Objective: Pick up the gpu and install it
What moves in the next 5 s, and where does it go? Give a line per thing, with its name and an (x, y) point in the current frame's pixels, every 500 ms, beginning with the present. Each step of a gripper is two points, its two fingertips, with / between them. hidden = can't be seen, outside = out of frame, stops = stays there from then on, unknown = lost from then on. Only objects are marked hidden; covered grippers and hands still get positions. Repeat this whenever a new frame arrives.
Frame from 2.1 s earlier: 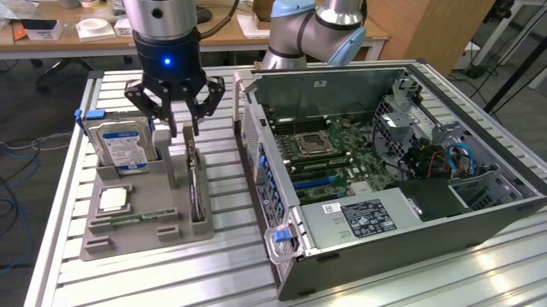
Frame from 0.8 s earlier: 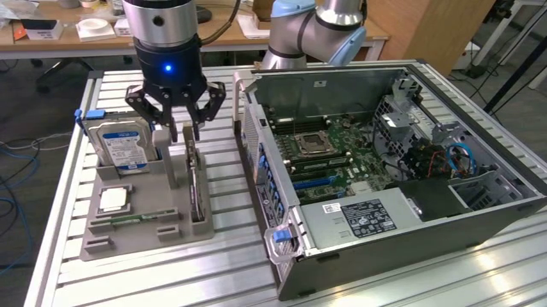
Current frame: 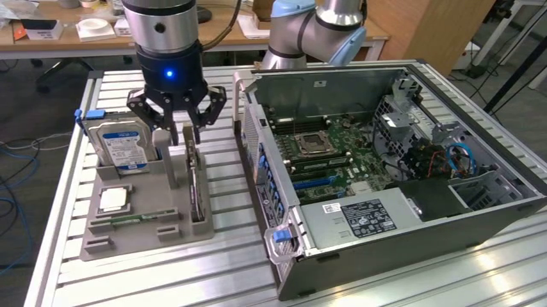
gripper: (197, 142)/(177, 143) (197, 144)/(178, 146) (198, 147)/(178, 148) (198, 149)/(179, 150) (199, 151)/(180, 153) (199, 154)/(180, 156) (200, 157)/(181, 159) (200, 161)/(181, 163) (201, 164)/(182, 166) (201, 167)/(182, 169) (201, 170)/(182, 172)

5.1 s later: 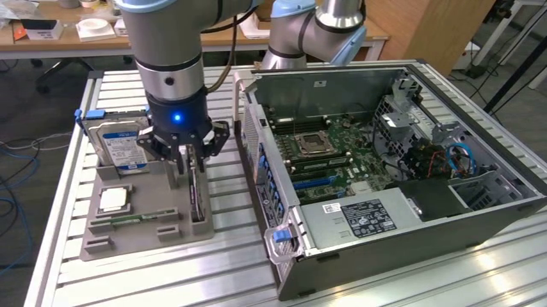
gripper: (201, 171)/(182, 172) (200, 174)/(182, 176) (201, 178)/(182, 180) (201, 181)/(183, 183) (201, 182)/(183, 184) (202, 183)/(184, 185) stops

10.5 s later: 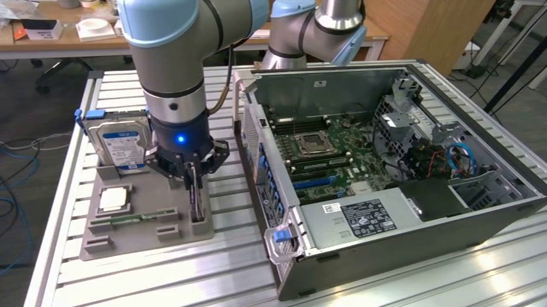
graphics card: (194, 182) (194, 180) (193, 176) (192, 171) (192, 170) (192, 169) (192, 168) stops
gripper: (199, 186)/(189, 187) (198, 184)/(189, 185) (198, 182)/(189, 183) (197, 176)/(188, 177) (197, 174)/(187, 175) (197, 173)/(187, 174) stops

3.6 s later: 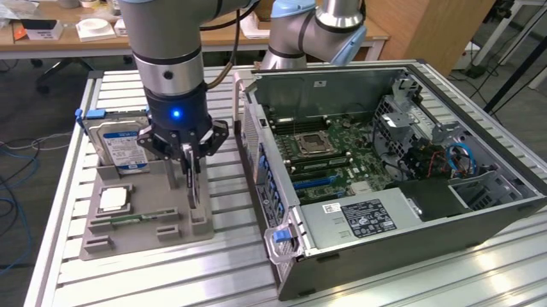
graphics card: (191, 166) (191, 165) (191, 165) (191, 164) (190, 162) (190, 161) (190, 160) (190, 158) (189, 155) (189, 153) (188, 150)
gripper: (196, 171)/(187, 171) (196, 170)/(187, 171) (196, 170)/(186, 170) (196, 169)/(186, 170) (196, 168)/(186, 168) (195, 166)/(185, 167) (195, 165)/(185, 166) (195, 164)/(185, 165) (194, 161)/(184, 162) stops

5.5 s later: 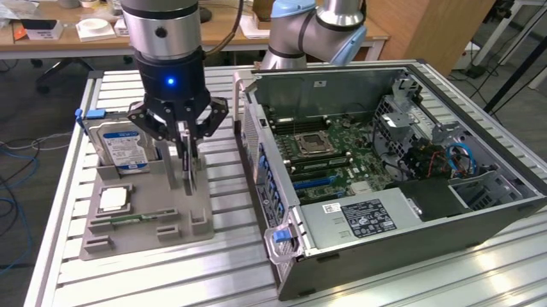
graphics card: (188, 148) (187, 144) (187, 141) (186, 136) (186, 133) (185, 129) (184, 126) (184, 122) (183, 119) (183, 116) (183, 113)
gripper: (193, 155)/(183, 156) (193, 152)/(183, 153) (193, 150)/(182, 151) (192, 146)/(181, 147) (192, 142)/(181, 143) (191, 139)/(180, 140) (191, 136)/(180, 137) (190, 133)/(179, 134) (190, 130)/(179, 131) (190, 127)/(178, 128) (189, 124)/(178, 125)

